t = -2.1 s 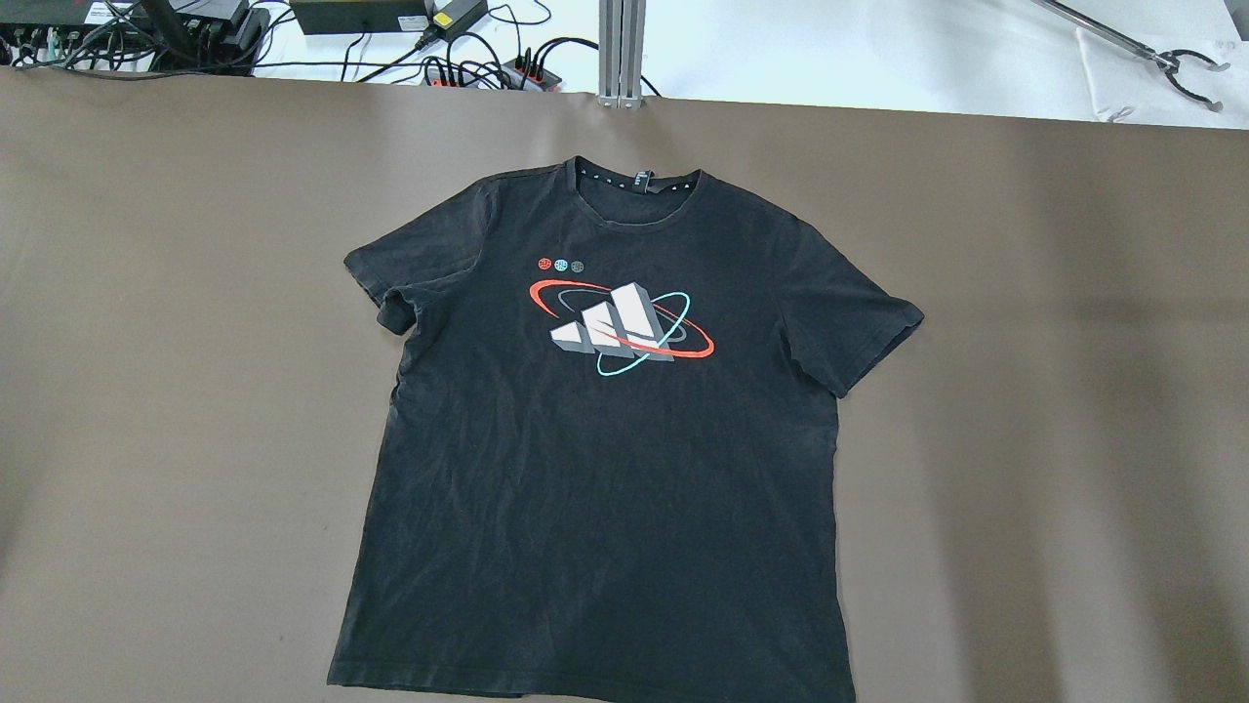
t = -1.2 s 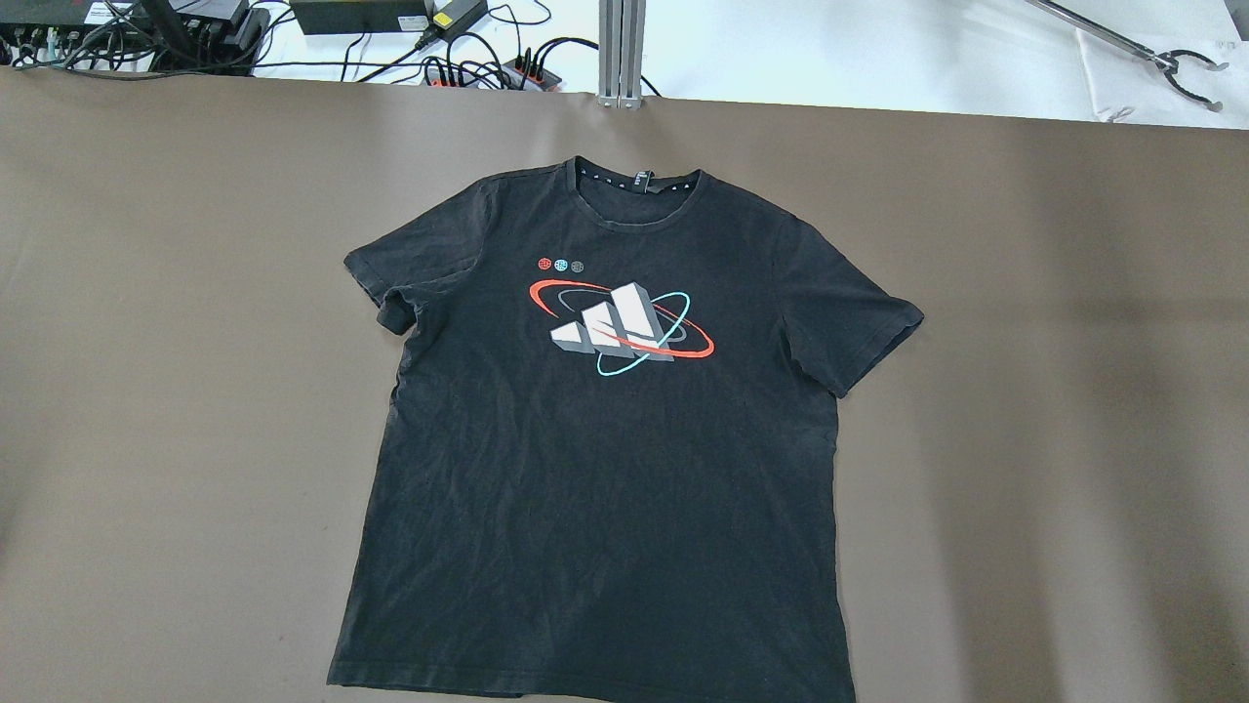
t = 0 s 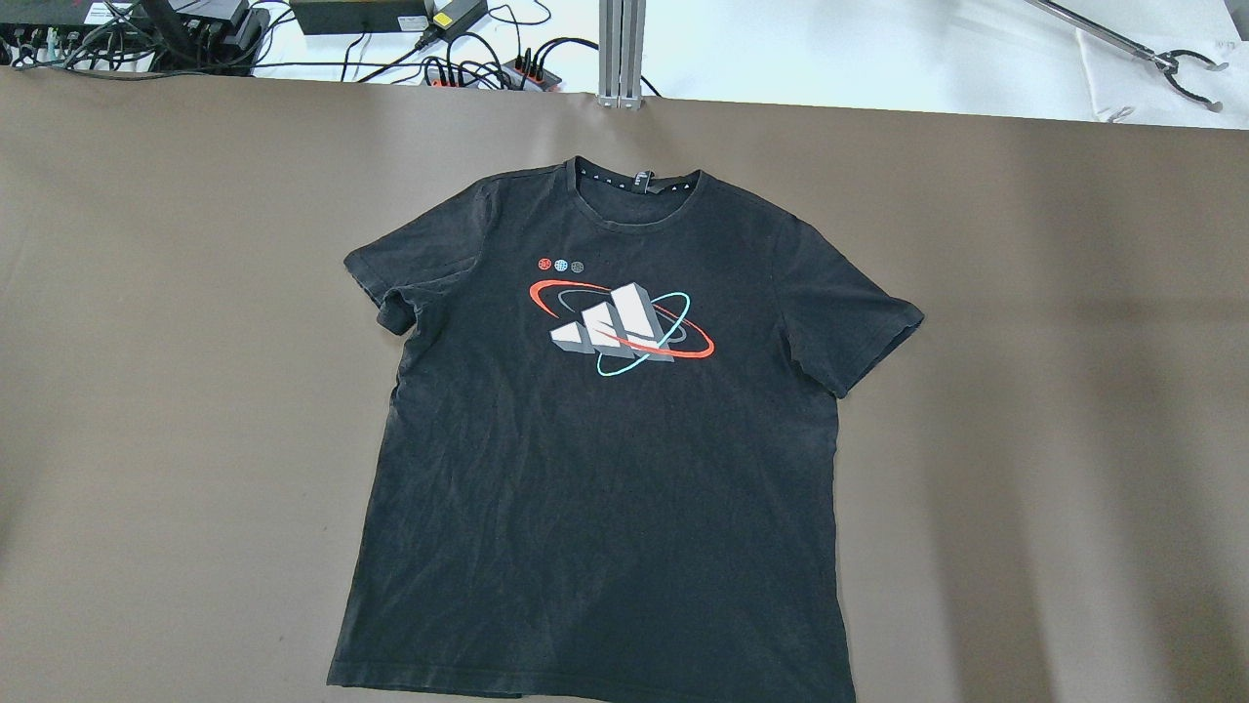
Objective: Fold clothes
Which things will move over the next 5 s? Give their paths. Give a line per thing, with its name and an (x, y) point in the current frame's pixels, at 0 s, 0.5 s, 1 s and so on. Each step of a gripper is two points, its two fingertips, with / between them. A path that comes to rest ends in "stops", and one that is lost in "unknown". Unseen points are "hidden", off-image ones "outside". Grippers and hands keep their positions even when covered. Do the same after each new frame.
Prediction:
robot's right gripper: outside (1180, 265)/outside (998, 275)/(1055, 281) (925, 303)/(975, 311) (913, 318)/(957, 325) (909, 316)/(947, 322) (903, 318)/(932, 322) (885, 300)/(885, 300) (780, 271)/(780, 271) (746, 273)/(746, 273) (745, 299)/(745, 300)

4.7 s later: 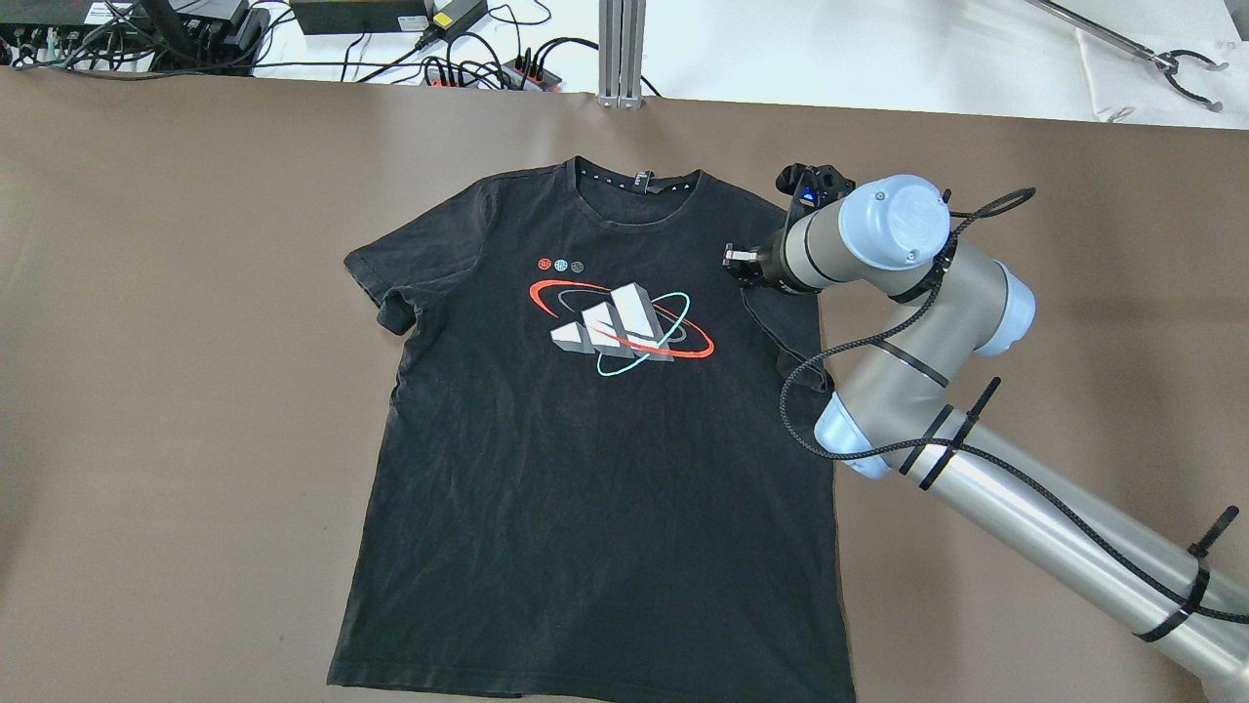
robot's left gripper: outside outside outside (29, 195)/(100, 210) (235, 221)/(290, 227) (306, 235)/(340, 238) (328, 255)/(354, 257) (339, 264)/(358, 265) (374, 251)/(375, 251) (458, 238)/(459, 238) (517, 251)/(518, 251)
robot's right gripper: (743, 283)/(743, 284) (743, 307)/(747, 308) (730, 306)/(763, 315) (727, 330)/(788, 345) (733, 335)/(793, 350) (729, 333)/(790, 348) (727, 333)/(788, 350) (728, 336)/(789, 352) (728, 337)/(789, 354) stops

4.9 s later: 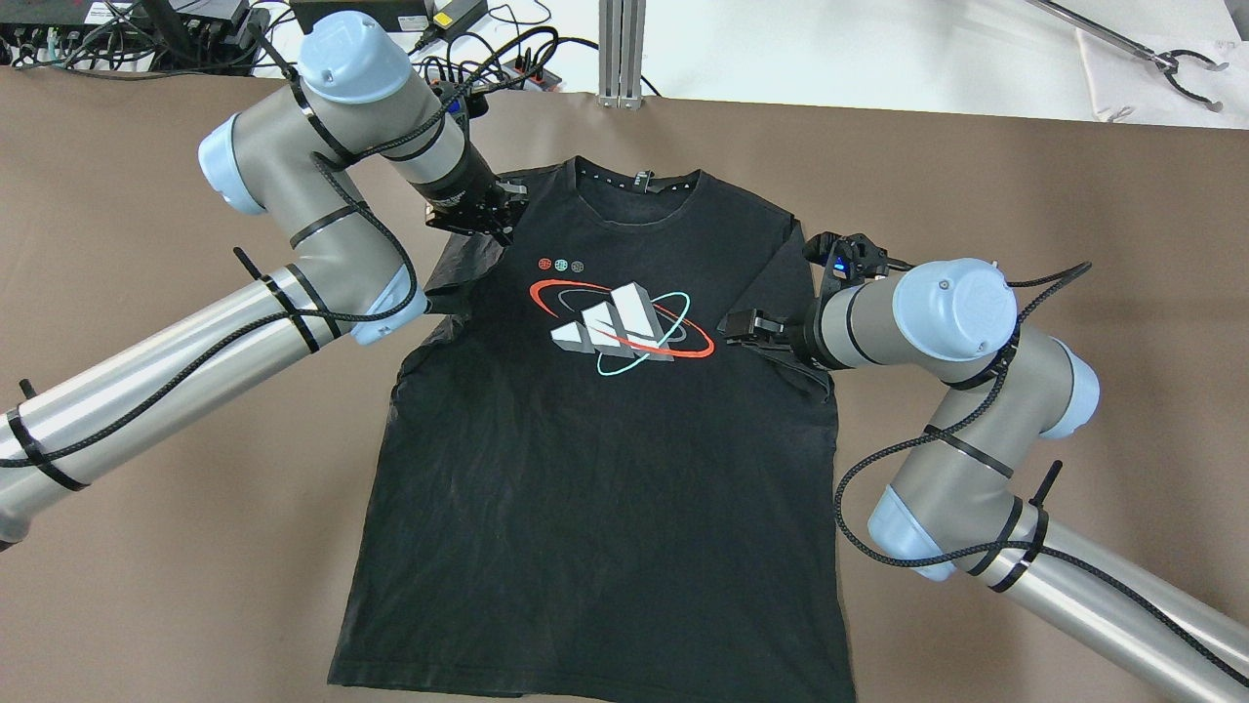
robot's left gripper: (507, 242)/(508, 241) (536, 265)/(537, 265) (549, 280)/(550, 280) (577, 259)/(578, 259) (572, 241)/(573, 240) (550, 220)/(551, 220) (537, 227)/(566, 218) (498, 300)/(562, 277) (454, 394)/(523, 368) (443, 420)/(513, 394) (434, 424)/(504, 398)
robot's right gripper: (732, 340)/(793, 357) (738, 345)/(798, 362) (739, 346)/(799, 363) (740, 347)/(801, 363) (743, 349)/(803, 365) (741, 353)/(802, 369) (743, 355)/(804, 371) (788, 387)/(849, 406) (844, 498)/(908, 529) (837, 640)/(898, 683) outside

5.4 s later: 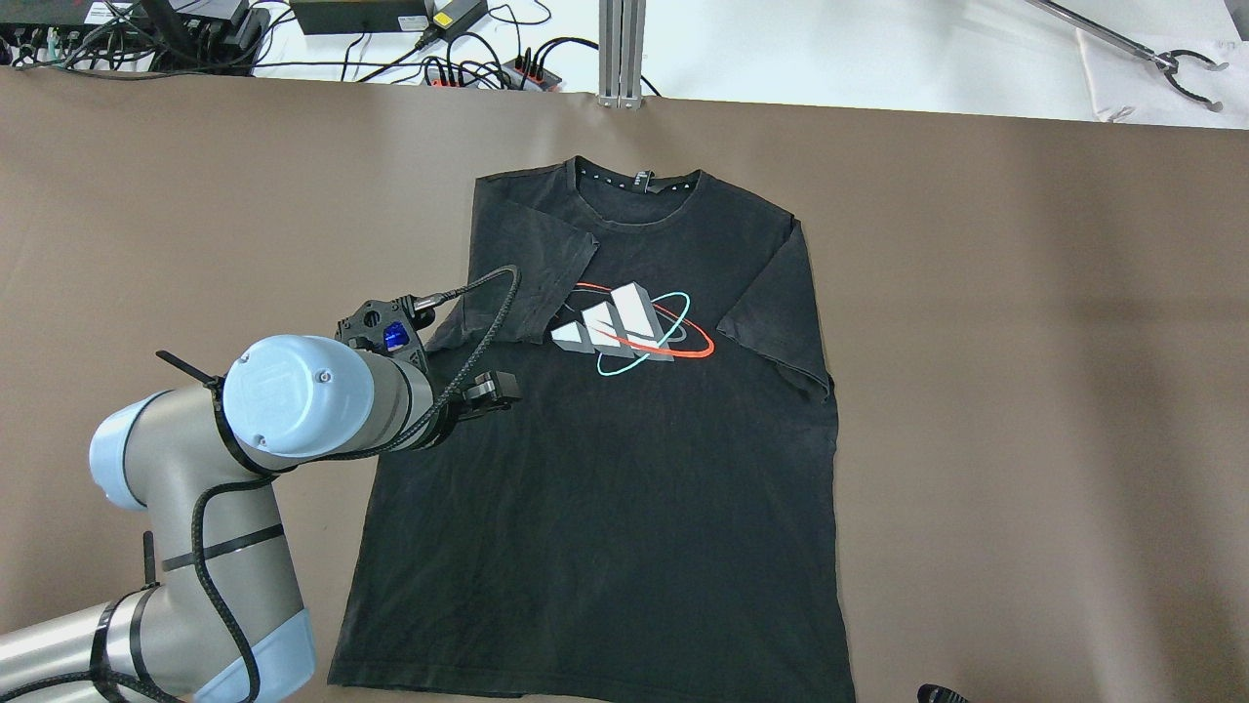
black T-shirt: (611, 447) (611, 447) (611, 447) (611, 448) (614, 451) (619, 457) (619, 457) (619, 457) (619, 457) (622, 451) (626, 416)
robot's left gripper: (433, 427)/(502, 402) (435, 428)/(504, 403) (439, 430)/(508, 405) (404, 462)/(473, 433) (348, 575)/(418, 544) (324, 664)/(391, 635) (316, 695)/(370, 670) (327, 691)/(354, 677) (343, 689)/(345, 688) (374, 657)/(376, 656) (436, 488)/(438, 487)
robot's right gripper: outside outside outside outside outside outside outside outside outside (863, 687)/(864, 687) (834, 556)/(835, 556)

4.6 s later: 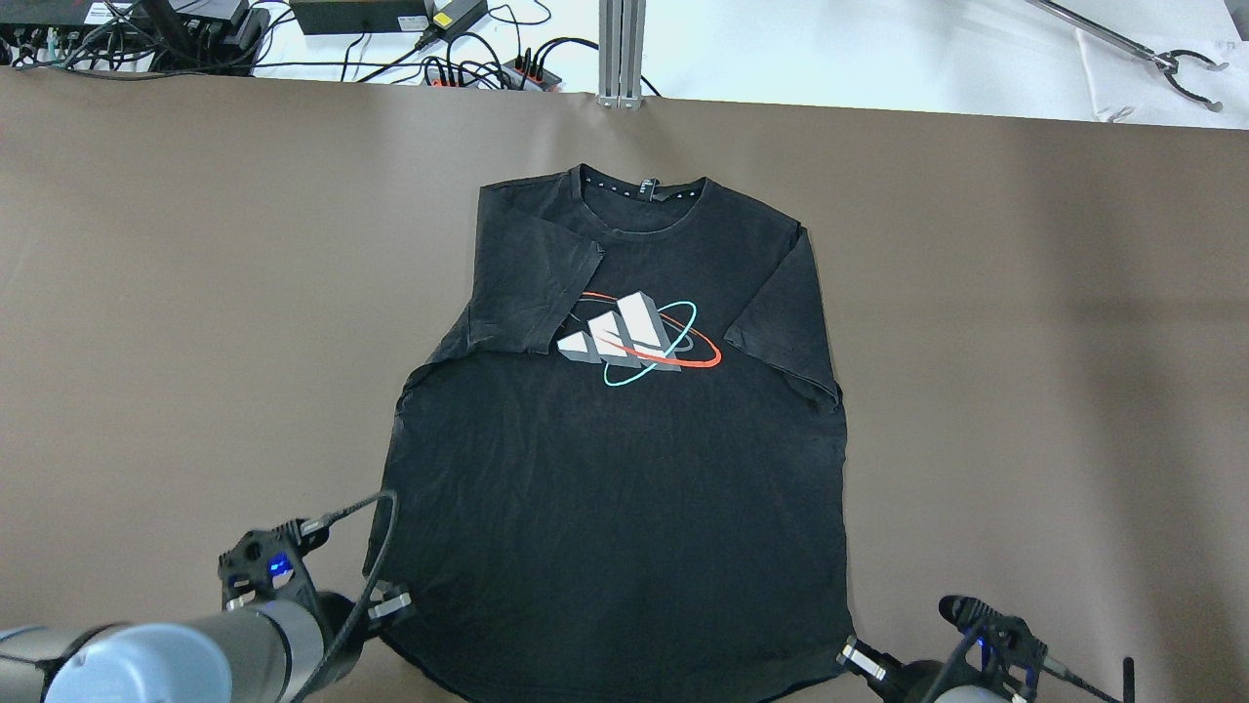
black T-shirt: (623, 449) (628, 407) (633, 367) (637, 352) (639, 334) (635, 320) (631, 313) (629, 299) (622, 289) stops
robot's left gripper: (388, 622)/(390, 621) (444, 454)/(446, 453) (446, 338)/(448, 337) (421, 286)/(423, 285) (405, 269)/(407, 268) (400, 263)/(402, 262) (424, 226)/(426, 225) (420, 196)/(422, 195) (382, 188)/(402, 176) (350, 190)/(401, 157) (353, 188)/(405, 154)
robot's right gripper: (858, 662)/(858, 662) (833, 525)/(833, 525) (876, 415)/(876, 415) (900, 330)/(900, 331) (896, 270)/(896, 270) (859, 237)/(859, 237) (854, 215)/(854, 215) (854, 215)/(855, 215) (828, 196)/(843, 204) (813, 201)/(865, 236) (812, 330)/(858, 366)

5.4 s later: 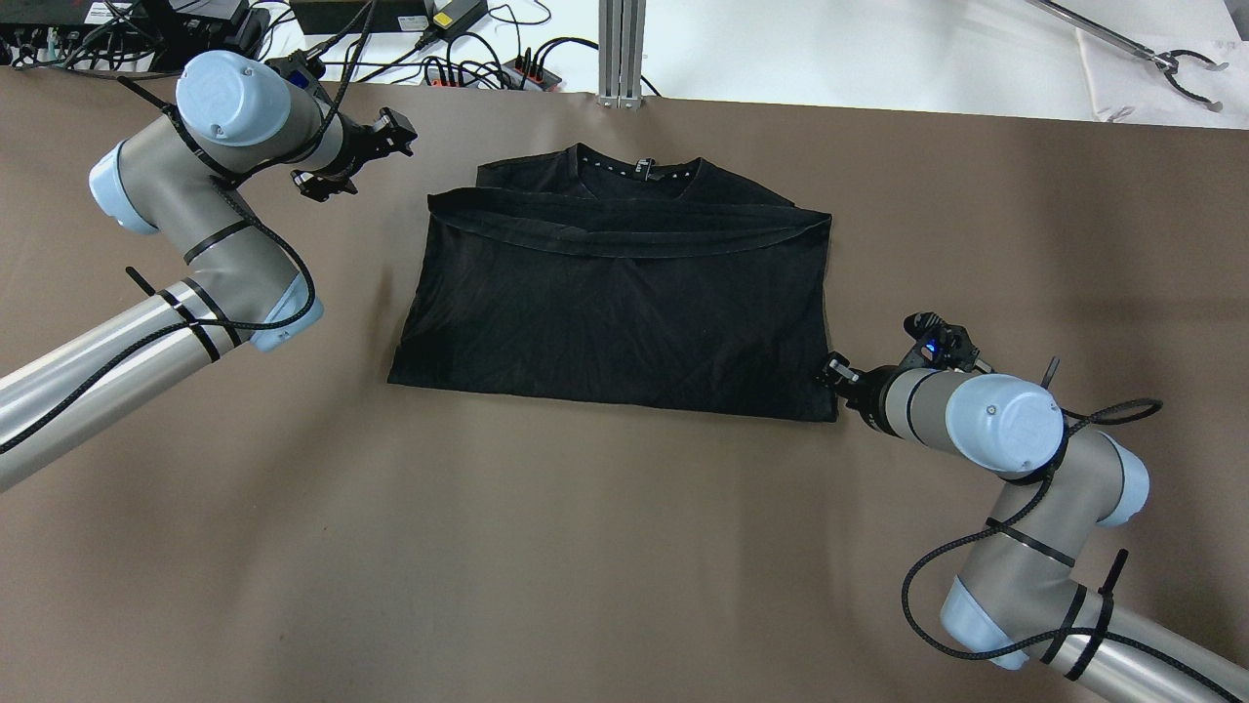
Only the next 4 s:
black T-shirt: (621, 287) (621, 290) (622, 292) (640, 351) (667, 443) (681, 488) stops
robot's left gripper: (355, 185)/(407, 151) (357, 187)/(408, 153) (359, 190)/(410, 156) (363, 193)/(414, 158) (370, 198)/(420, 162) (388, 212)/(438, 176) (427, 319)/(477, 282) (421, 382)/(470, 351) (419, 387)/(465, 358)
robot's right gripper: (817, 389)/(846, 412) (817, 406)/(840, 425) (822, 417)/(823, 418) (841, 509)/(842, 510) outside outside outside outside outside

